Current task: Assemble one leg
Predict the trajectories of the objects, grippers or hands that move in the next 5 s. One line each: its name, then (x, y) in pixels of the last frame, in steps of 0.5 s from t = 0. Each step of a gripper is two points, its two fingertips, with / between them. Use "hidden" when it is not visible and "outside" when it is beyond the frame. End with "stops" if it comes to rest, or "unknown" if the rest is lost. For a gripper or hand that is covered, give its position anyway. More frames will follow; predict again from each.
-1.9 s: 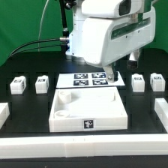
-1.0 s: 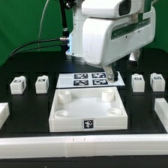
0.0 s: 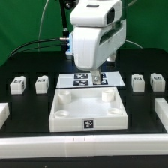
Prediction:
white square tabletop: (88, 109) (88, 109) (88, 109) (88, 109) (88, 109) (88, 109) (88, 110) (91, 110) (104, 114) (118, 117) (127, 119)
gripper: (99, 81)/(109, 70) (92, 82)/(92, 71) (88, 83)/(89, 72) (85, 88)/(84, 76) (84, 98)/(83, 85) (82, 96)/(82, 88) (82, 92)/(82, 91) (82, 92)/(82, 91) (98, 95)/(98, 94) (113, 98)/(112, 96) (116, 99)/(115, 98)

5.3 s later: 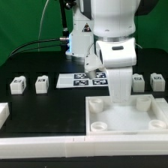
gripper: (116, 99)/(115, 98) (117, 105)/(114, 93) (116, 106)/(113, 92) (111, 89)/(110, 77) (109, 87)/(110, 75) (101, 86)/(116, 76) (111, 81)/(134, 76) (137, 76)/(160, 72) (146, 75)/outside (144, 73)/(166, 70) (149, 74)/outside

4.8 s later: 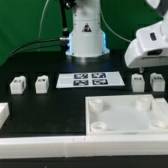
white table leg with markers: (157, 82) (157, 82) (157, 82) (157, 82) (157, 82) (159, 82) (161, 82) (161, 77) (159, 62) (161, 62) (162, 64)
gripper: (146, 72)/(166, 69) (152, 75)/outside (149, 77)/outside (150, 80)/outside (150, 86)/outside (152, 86)/outside (156, 86)/(166, 84) (156, 82)/(166, 81) (154, 62)/(165, 61) (158, 66)/outside (160, 65)/outside

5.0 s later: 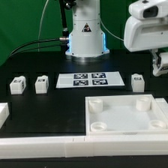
white table leg with markers: (162, 64) (150, 57) (154, 63) (155, 70) (160, 77) (161, 84) (166, 92) (164, 96) (163, 98) (161, 103) (159, 107)
gripper: (160, 65)/outside (146, 57)/(158, 55) (148, 60)/(161, 58) (148, 66)/(161, 64) (157, 73)/outside (153, 81)/(166, 78) (161, 86)/outside (161, 90)/outside (159, 91)/outside (156, 97)/outside (155, 101)/outside

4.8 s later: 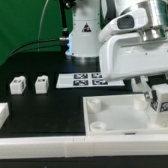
gripper: (155, 100)/outside (153, 102)/(166, 100) (155, 102)/outside (149, 102)/outside (149, 102)/outside (148, 103)/outside (157, 102)/outside (157, 104)/outside (157, 105)/outside (158, 104)/outside (157, 102)/outside

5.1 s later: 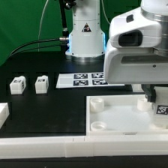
white table leg with markers: (162, 108) (162, 108) (164, 109) (164, 109) (163, 110) (162, 110) (162, 110) (161, 110) (159, 110) (158, 110) (160, 110)
gripper: (156, 101)/outside (156, 99)/outside (159, 96)/outside (159, 95)/outside (152, 94)/outside (148, 100)/outside (143, 108)/outside (143, 108)/outside (150, 107)/(166, 104) (150, 105)/(166, 105) (155, 103)/outside

